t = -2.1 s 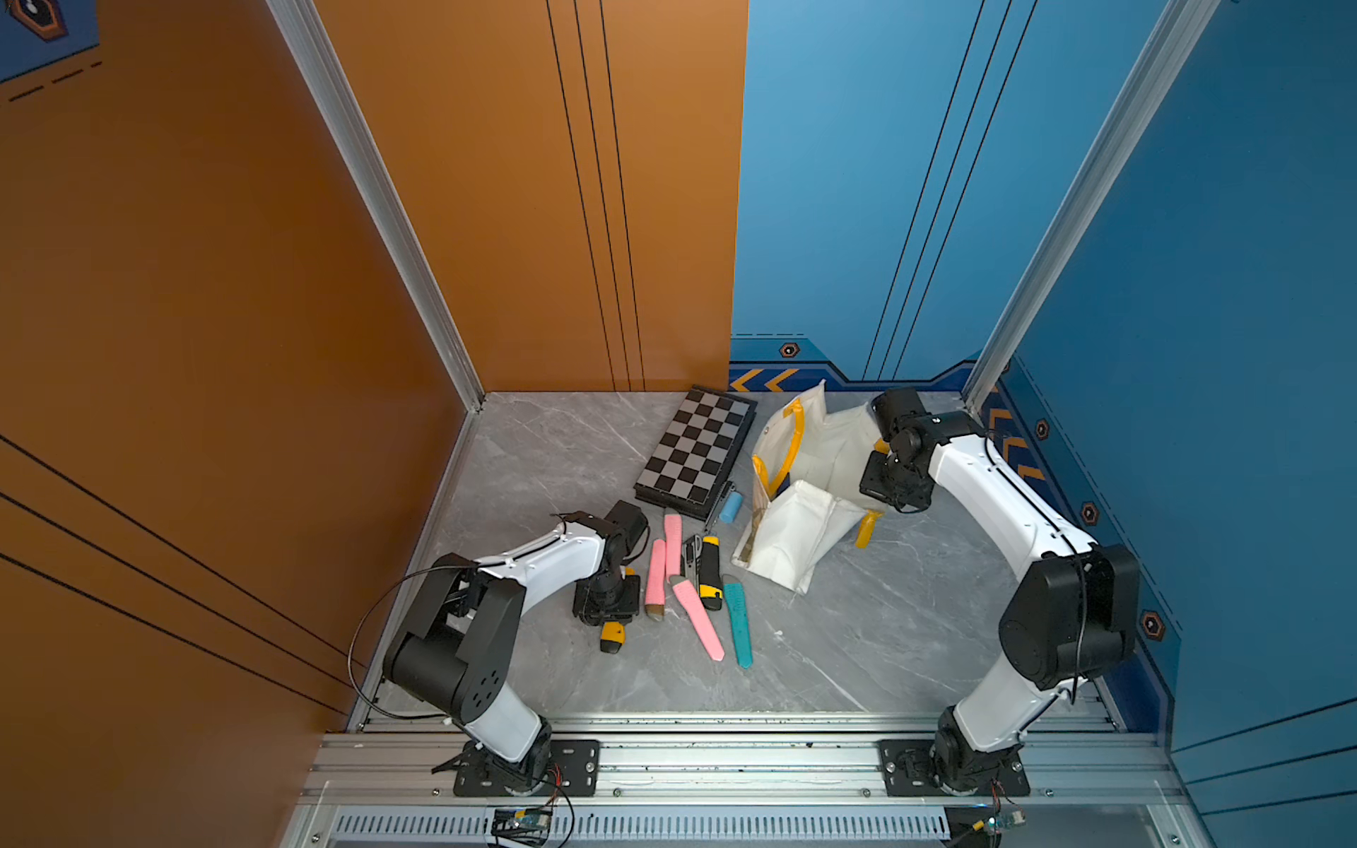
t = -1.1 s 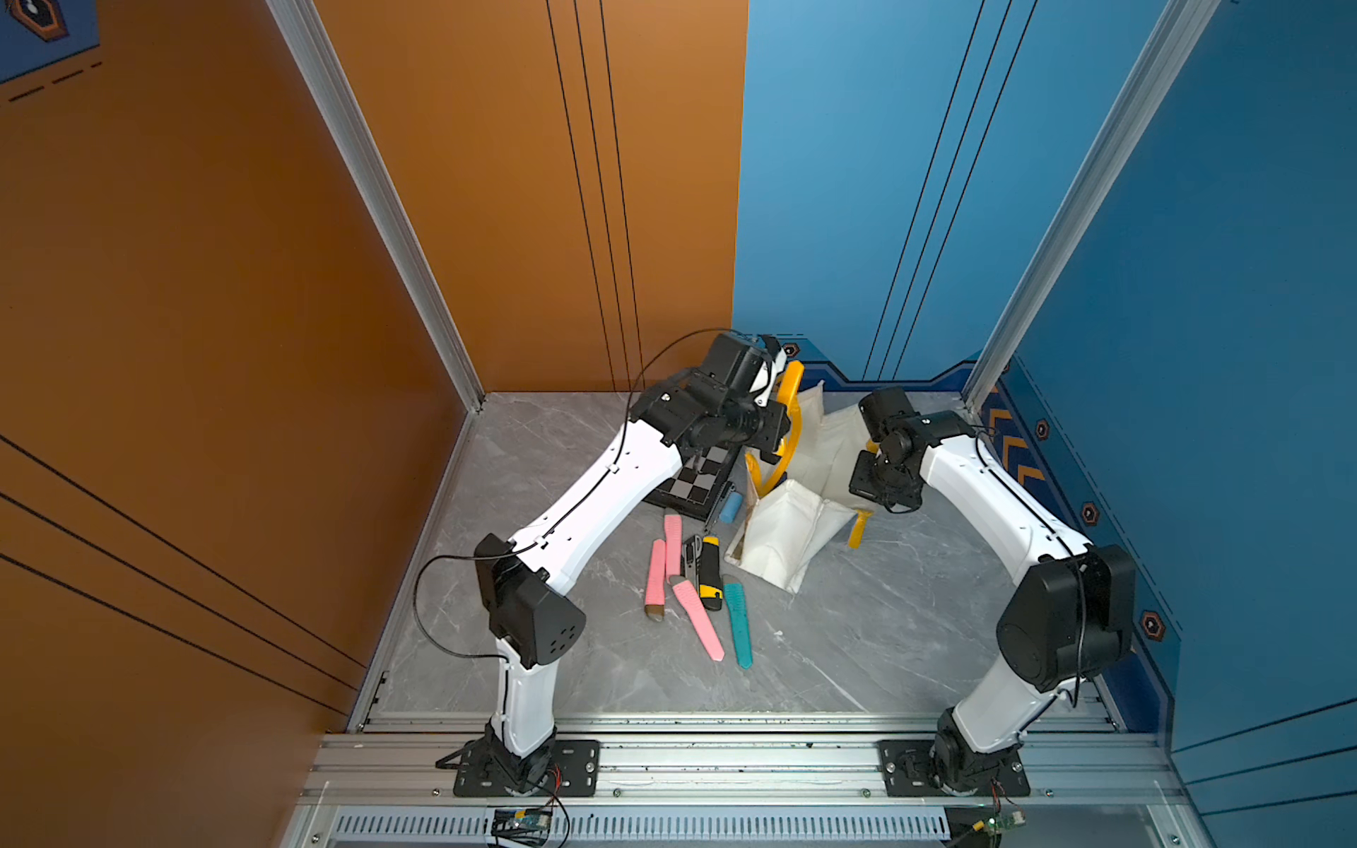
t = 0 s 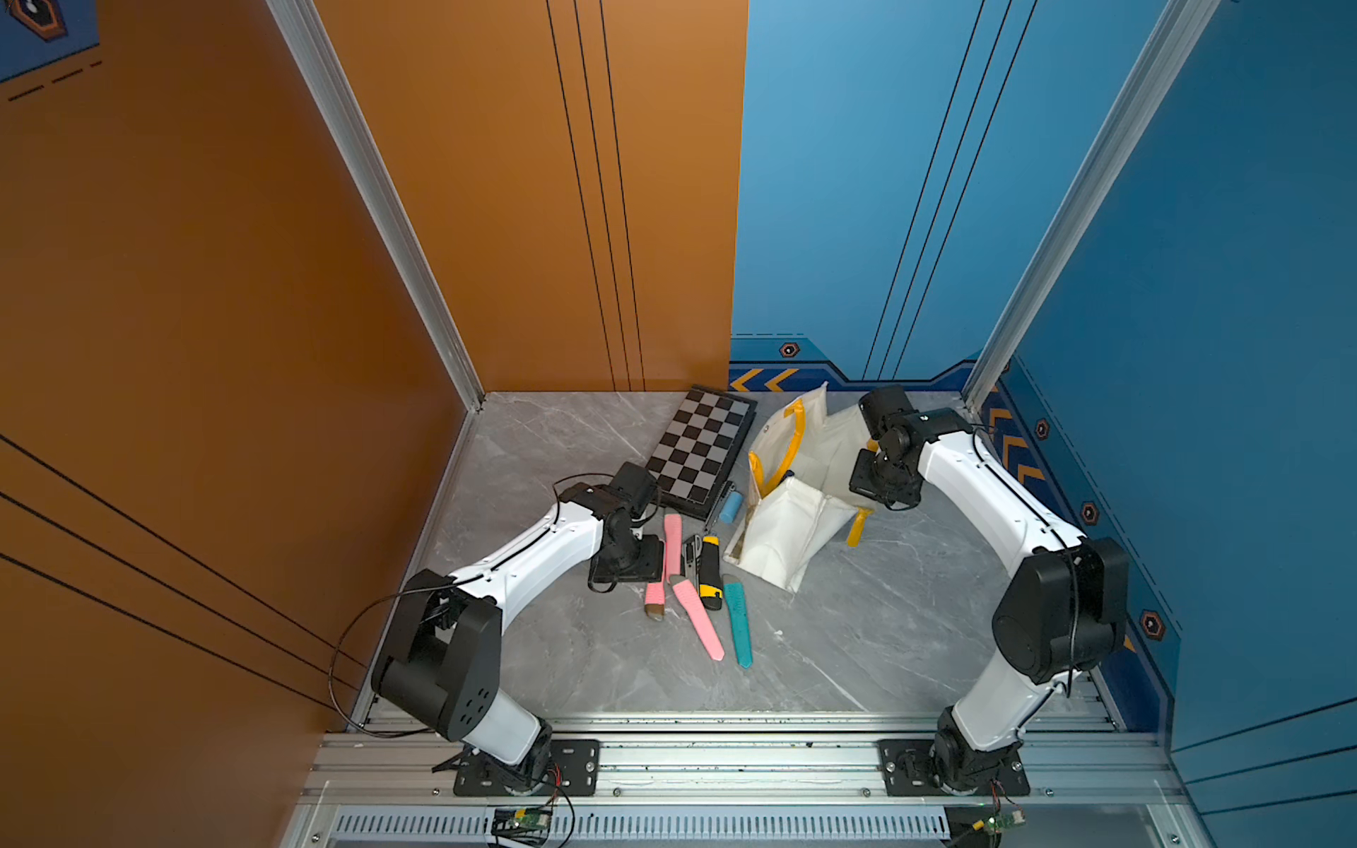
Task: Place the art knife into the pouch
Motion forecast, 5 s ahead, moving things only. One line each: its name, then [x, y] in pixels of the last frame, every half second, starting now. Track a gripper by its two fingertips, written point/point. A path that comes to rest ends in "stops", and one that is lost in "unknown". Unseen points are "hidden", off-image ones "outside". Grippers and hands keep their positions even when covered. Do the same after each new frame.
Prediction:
pink art knife with brown end: [655, 579] [652, 578] [650, 534] [723, 444] [798, 437] [789, 490] stops
pink art knife with grey end: [672, 549] [672, 549] [672, 549] [672, 549] [672, 549] [672, 549] [672, 549] [669, 549] [664, 533] [718, 481] [804, 455]
robot's left gripper: [622, 577]/[658, 577] [630, 602]/[666, 604] [629, 587]/[646, 586] [703, 422]/[721, 423] [781, 446]/[813, 456] [672, 448]/[710, 451] [642, 534]/[681, 535] [649, 533]/[684, 533] [657, 538]/[671, 538] [694, 419]/[710, 419] [771, 425]/[811, 437]

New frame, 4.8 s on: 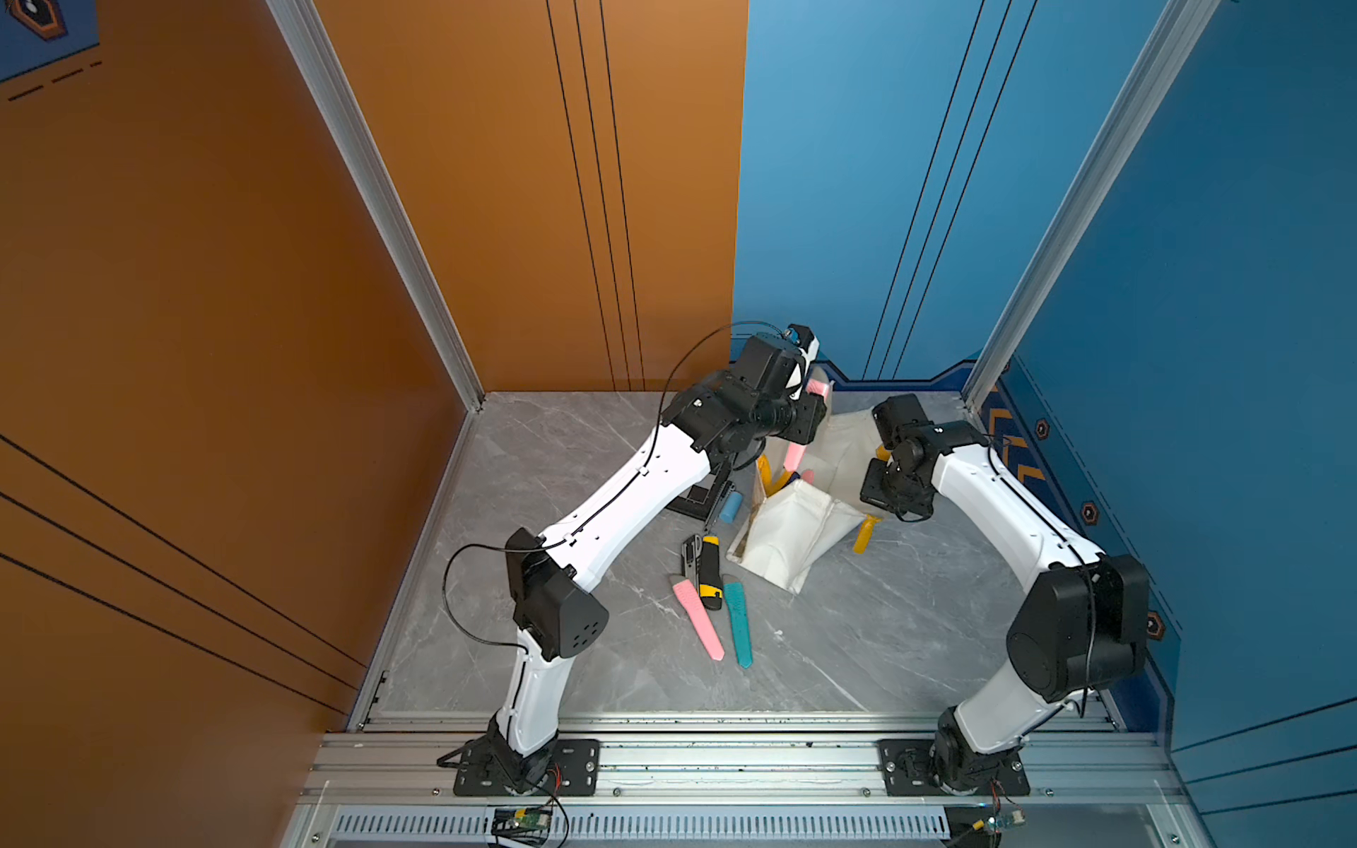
pink art knife with grey end: [804, 426] [806, 498] [806, 498] [809, 498] [810, 498] hidden hidden hidden hidden hidden hidden
plain pink art knife: [698, 619] [698, 619] [698, 619] [681, 624] [678, 614] [723, 544] [783, 458] [800, 485] [805, 496] [813, 499] [817, 501]
robot's left gripper: [795, 403]/[822, 410] [699, 446]/[740, 455] [653, 593]/[698, 597] [672, 603]/[703, 606] [674, 595]/[693, 596] [691, 498]/[711, 499] [789, 404]/[809, 408] [794, 420]/[835, 428] [672, 451]/[718, 458] [660, 571]/[698, 583] [671, 576]/[703, 588]

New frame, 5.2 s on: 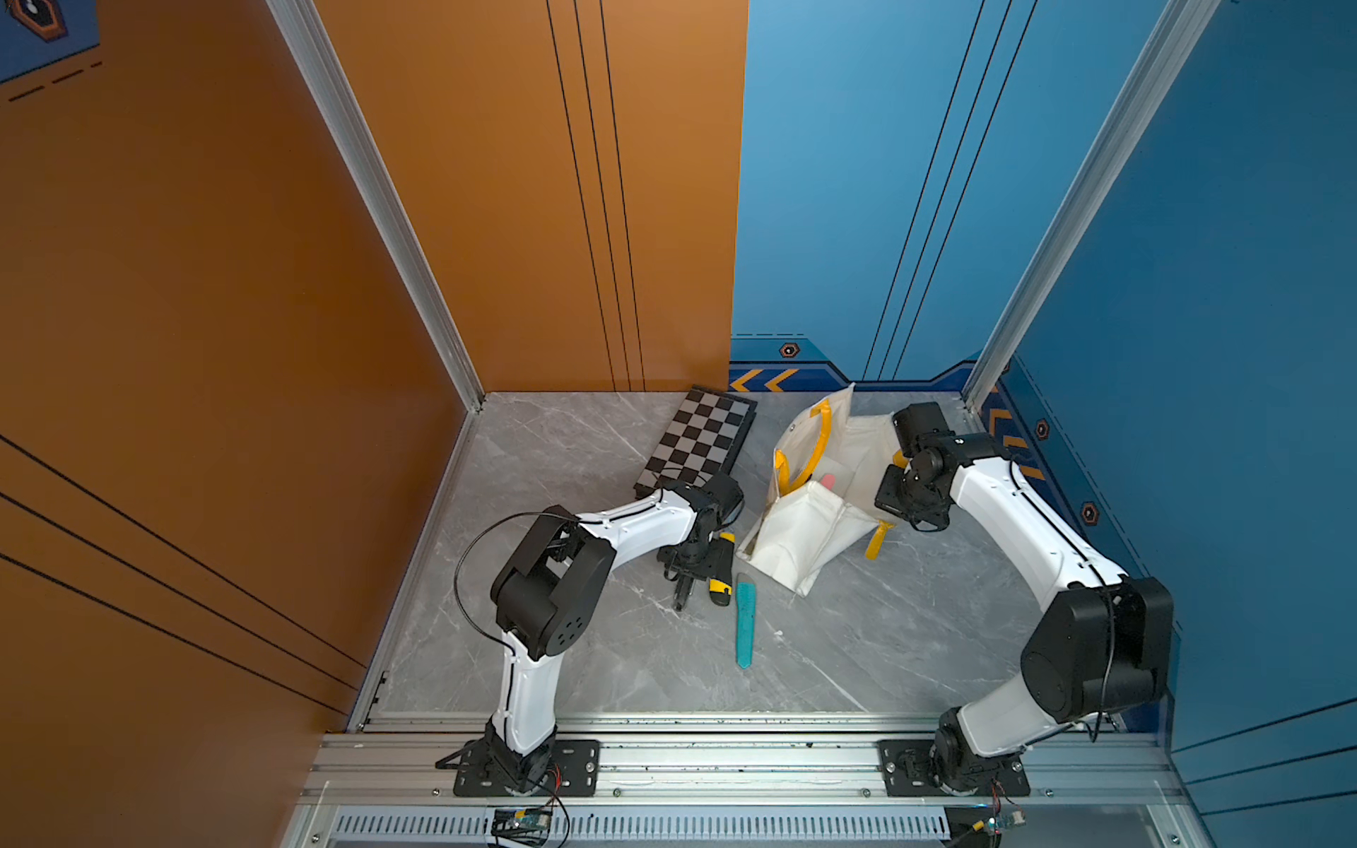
grey metal art knife: [687, 572] [731, 515] [821, 420] [826, 485] [828, 498] [832, 496] [838, 498] [838, 498] [838, 498] hidden hidden
black and yellow utility knife: [721, 568] [721, 568] [721, 568] [721, 568] [721, 568] [720, 568] [709, 560] [752, 515] [809, 462] [843, 498] [855, 494]
white pouch with yellow handles: [823, 490] [823, 490] [818, 490] [818, 490] [821, 490] [828, 490] [835, 492] [830, 492] [824, 492] [829, 492] [856, 494]
robot's left gripper: [683, 568]/[698, 573] [676, 520]/[692, 523] [805, 418]/[824, 426] [773, 416]/[809, 430] [670, 534]/[708, 546] [696, 566]/[733, 581] [704, 561]/[721, 568] [730, 441]/[750, 446] [812, 445]/[839, 458] [760, 453]/[799, 471] [722, 590]/[763, 609]
robot's right gripper: [897, 511]/[898, 511] [898, 512]/[899, 512] [882, 504]/[884, 505] [885, 506]/[886, 506] [894, 505]/[895, 505] [905, 510]/[906, 510] [915, 514]/[916, 515] [907, 510]/[908, 510] [894, 510]/[895, 510] [906, 509]/[907, 510] [933, 506]/[934, 507]

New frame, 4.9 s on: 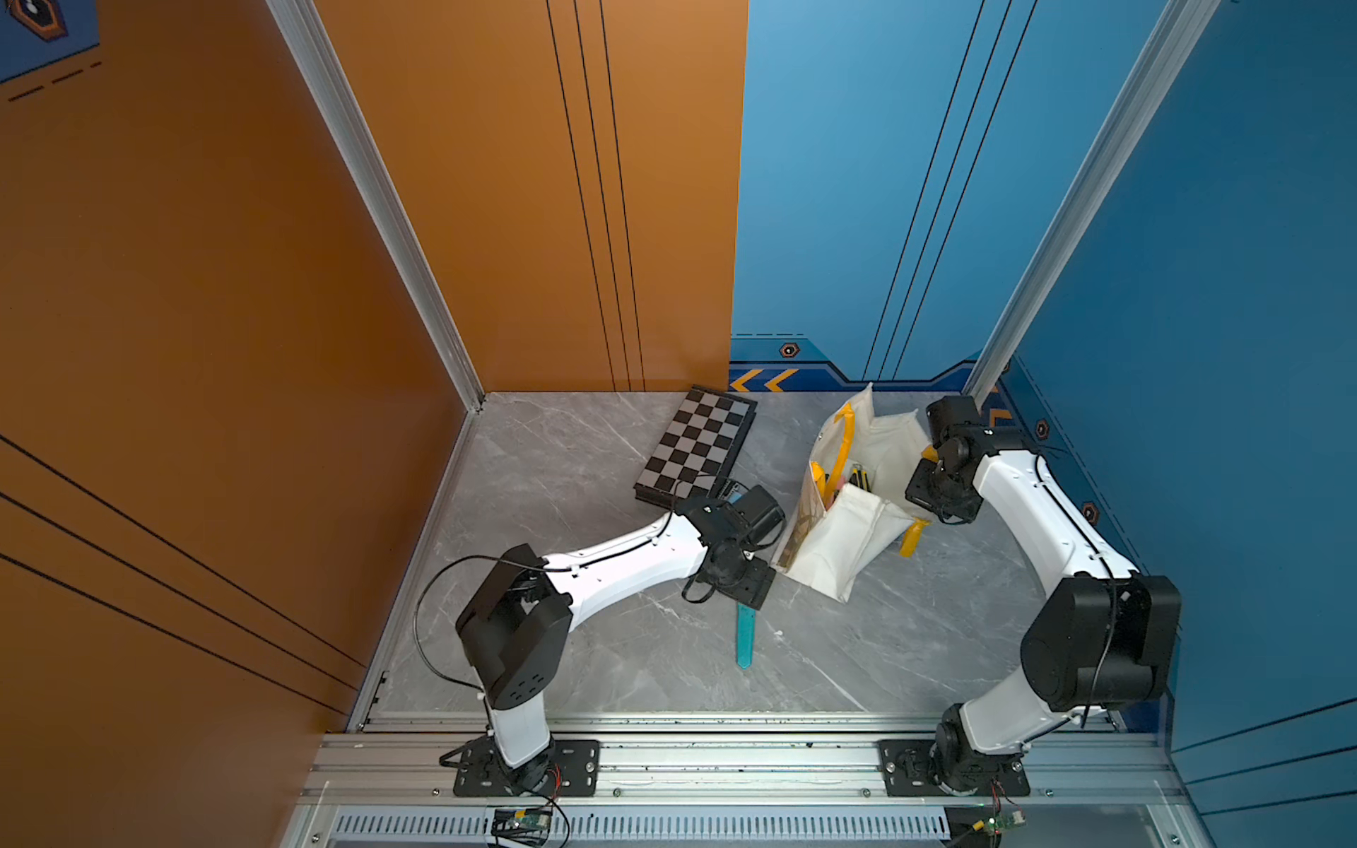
teal art knife: [744, 621] [744, 621] [730, 597] [708, 545] [705, 541] [697, 521] [693, 494] [698, 447] [723, 441] [795, 428] [826, 443]
white pouch with yellow handles: [855, 494] [862, 494] [866, 496] [862, 496] [855, 495] [835, 489] [823, 485] [833, 485] [905, 532] [886, 532] [866, 520]
robot's left gripper: [719, 577]/[760, 596] [726, 609]/[760, 624] [725, 590]/[740, 595] [702, 536]/[718, 539] [698, 533]/[714, 537] [687, 529]/[704, 533] [683, 476]/[699, 479] [692, 436]/[709, 439] [721, 431]/[737, 436] [793, 420]/[809, 426] [821, 419]/[836, 424]
robot's right gripper: [931, 506]/[932, 507] [937, 514]/[938, 514] [941, 517]/[942, 518] [935, 510]/[936, 510] [926, 506]/[928, 506] [911, 502]/[912, 503] [877, 493]/[878, 494] [916, 512]/[917, 512] [979, 547]/[980, 548] [899, 509]/[900, 510] [867, 499]/[868, 500]

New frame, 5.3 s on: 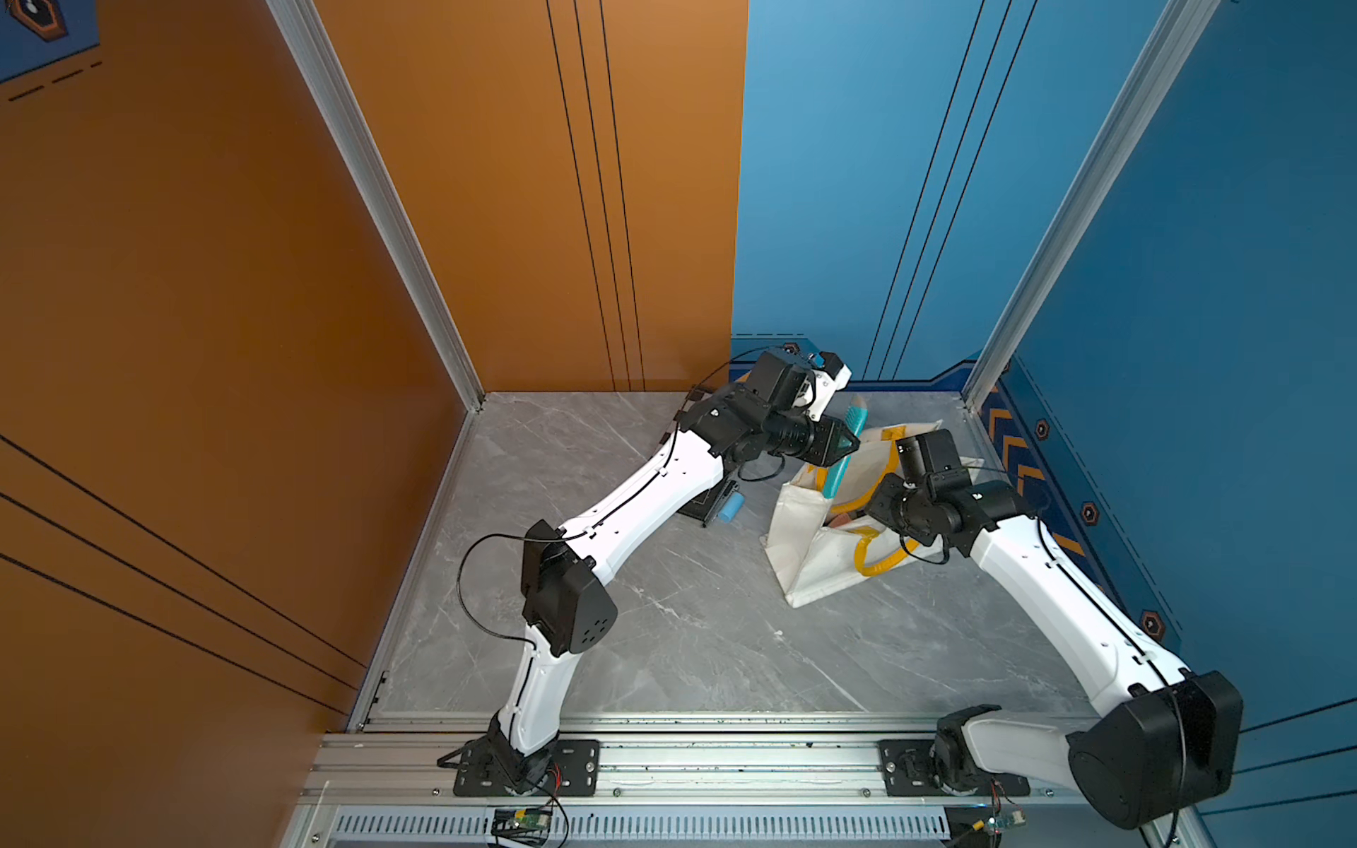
plain pink art knife: hidden [845, 526] [851, 526] [872, 530] [889, 533] [895, 534] [897, 534] [897, 534] [897, 534] hidden hidden
small light blue cylinder: [729, 507] [729, 507] [729, 507] [729, 507] [729, 507] [729, 507] [735, 513] [749, 526] [764, 541] [774, 553] [753, 551]
folded chessboard: [695, 449] [695, 449] [695, 449] [695, 449] [695, 449] [671, 437] [649, 426] stops
white pouch with yellow handles: [855, 513] [858, 513] [861, 514] [878, 519] [891, 524] [893, 528] [893, 530] [893, 530] [893, 530] [893, 534] [857, 521]
robot's left gripper: [844, 441]/[858, 446] [848, 466]/[863, 471] [827, 451]/[853, 458] [738, 454]/[781, 453] [748, 464]/[790, 466] [694, 464]/[735, 458] [691, 487]/[735, 490] [699, 498]/[742, 506] [714, 496]/[728, 500] [717, 497]/[727, 500] [691, 489]/[702, 491]
robot's right gripper: [882, 508]/[883, 509] [895, 513]/[896, 513] [897, 516]/[898, 516] [928, 529]/[928, 530] [943, 538]/[944, 539] [945, 539]/[946, 540] [943, 536]/[944, 537] [943, 539]/[944, 540] [943, 539]/[944, 540] [931, 531]/[932, 532] [864, 495]/[864, 496]

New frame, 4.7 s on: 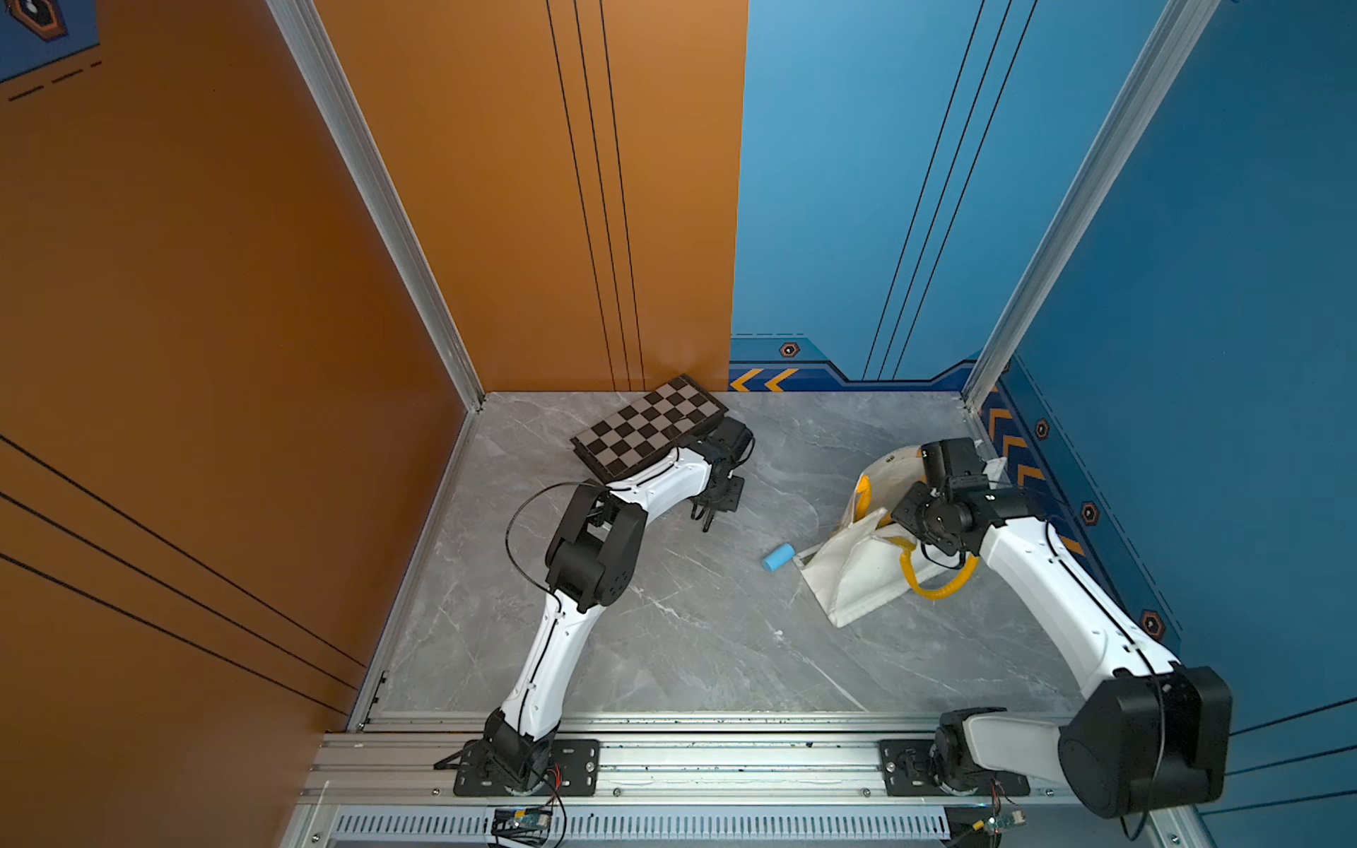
plain pink art knife: hidden hidden hidden hidden [797, 515] [804, 517] [820, 519] [829, 516] [829, 512] [829, 511] hidden
thin black art knife: [717, 507] [693, 479] [721, 441] [784, 460] [800, 460] hidden hidden hidden hidden hidden hidden
small light blue cylinder: [778, 558] [736, 547] [681, 543] [642, 541] hidden hidden hidden [490, 525] [464, 522] [440, 522] [430, 528]
white pouch with yellow handles: [893, 536] [833, 511] [804, 507] [805, 506] [808, 505] [813, 505] [822, 507] [828, 509] [832, 506] [833, 505] [825, 513]
robot's left gripper: [711, 498]/[721, 500] [688, 466]/[699, 468] [721, 424]/[733, 428] [792, 446]/[804, 453] [810, 448]/[821, 453] [802, 441]/[840, 455] [766, 415]/[802, 428] [775, 470]/[802, 477] [744, 431]/[776, 435] [757, 453]/[788, 456] [793, 461]/[823, 465]
robot's right gripper: [911, 520]/[912, 521] [836, 488]/[836, 488] [808, 488]/[809, 488] [815, 491]/[817, 491] [834, 499]/[835, 499] [841, 502]/[842, 502] [869, 507]/[872, 509] [874, 490]/[876, 491] [875, 444]/[906, 462] [913, 514]/[934, 534] [865, 468]/[884, 483]

